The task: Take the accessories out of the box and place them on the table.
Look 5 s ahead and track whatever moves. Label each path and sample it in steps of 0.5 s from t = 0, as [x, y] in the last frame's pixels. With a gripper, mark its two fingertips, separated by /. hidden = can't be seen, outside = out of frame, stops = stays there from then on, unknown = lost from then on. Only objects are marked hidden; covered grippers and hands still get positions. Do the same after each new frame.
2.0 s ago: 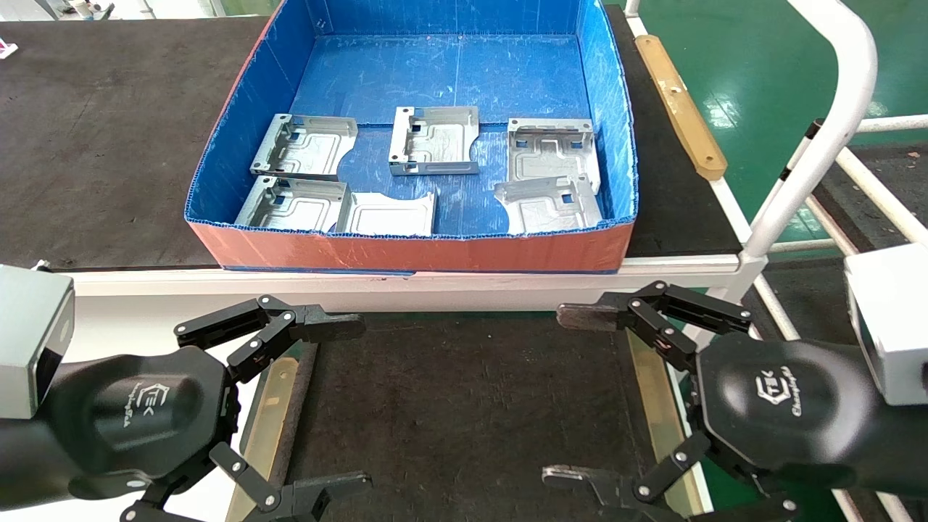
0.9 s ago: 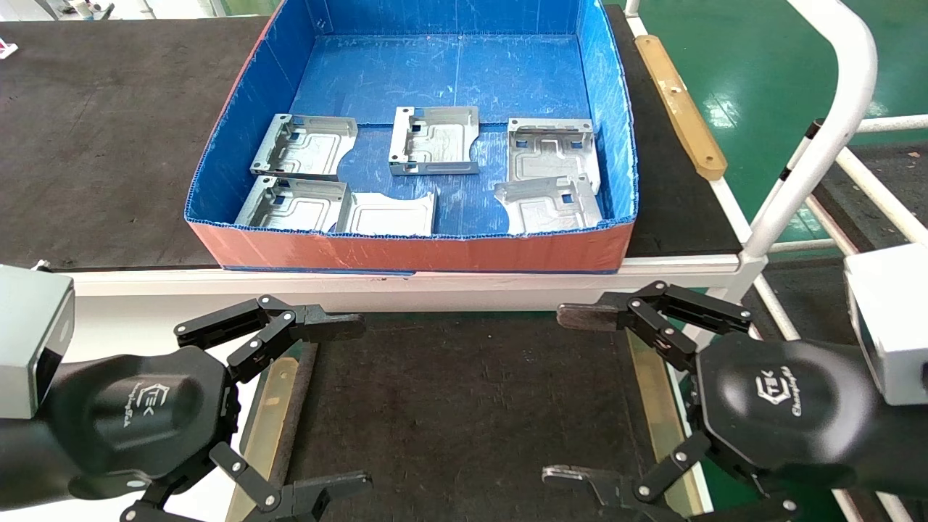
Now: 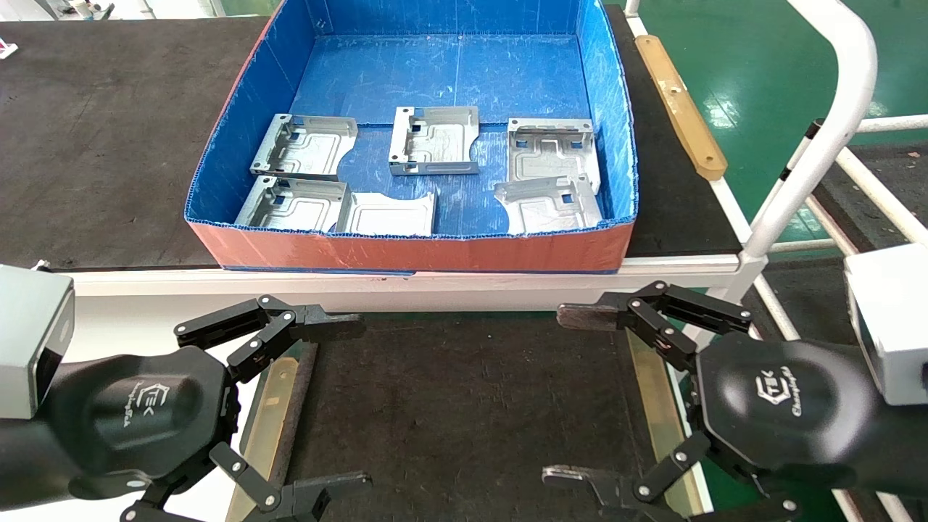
robot's left gripper: [351, 435]/[347, 319] [372, 377]/[356, 283] [411, 226]/[376, 170] [416, 167]/[375, 126] [401, 155]/[359, 120] [410, 136]/[365, 105] [412, 127]/[367, 99] [413, 125]/[368, 97] [412, 124]/[369, 98] [408, 120]/[378, 102] [400, 114]/[389, 107]

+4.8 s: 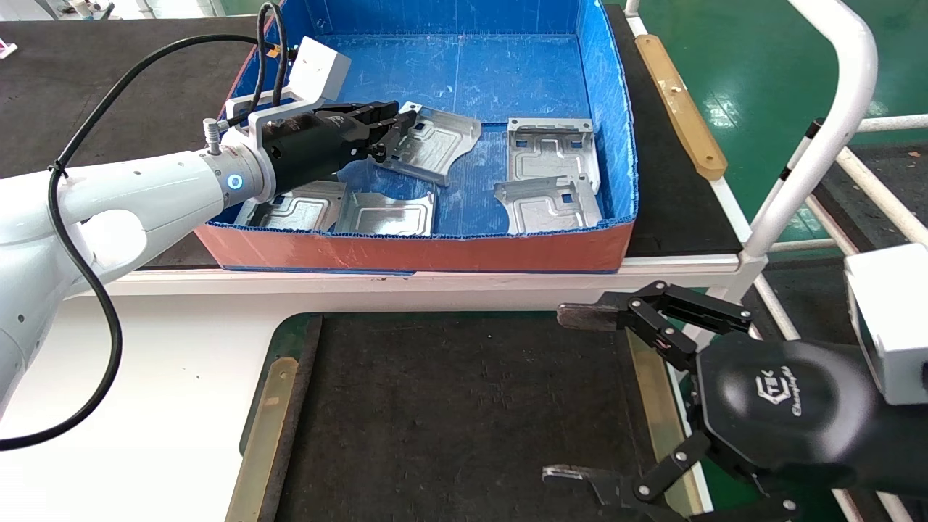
silver metal bracket: [426, 142] [423, 146] [426, 112] [416, 30] [348, 78] [313, 179] [318, 321] [384, 443] [470, 477] [522, 453] [546, 432]
robot's left gripper: [403, 116]/[385, 105] [399, 110]/[391, 106] [393, 72]/[386, 67] outside outside [265, 61]/[259, 48] [299, 221]/[294, 206] [376, 372]/[374, 357] [467, 411]/[464, 398] [520, 401]/[518, 390] [542, 389]/[540, 380]
robot's right gripper: [589, 451]/[592, 331] [589, 451]/[592, 331] [589, 450]/[592, 330] [588, 449]/[591, 331] [579, 435]/[582, 340] [568, 407]/[570, 361] [566, 388]/[566, 378] [566, 386]/[566, 380] [566, 391]/[567, 374] [570, 414]/[573, 355] [583, 441]/[586, 336]

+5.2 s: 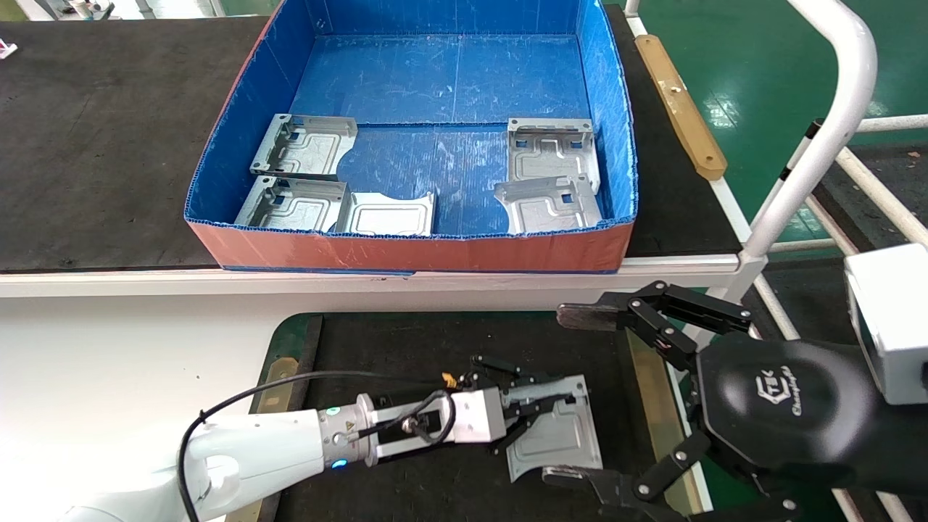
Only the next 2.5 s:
silver metal bracket: [554, 428] [567, 399] [579, 405] [583, 410] stops
robot's left gripper: [547, 381]/[545, 372] [558, 356]/[555, 347] [569, 360]/[567, 352] [575, 366]/[571, 355] [574, 371]/[567, 348] [573, 383]/[557, 336]

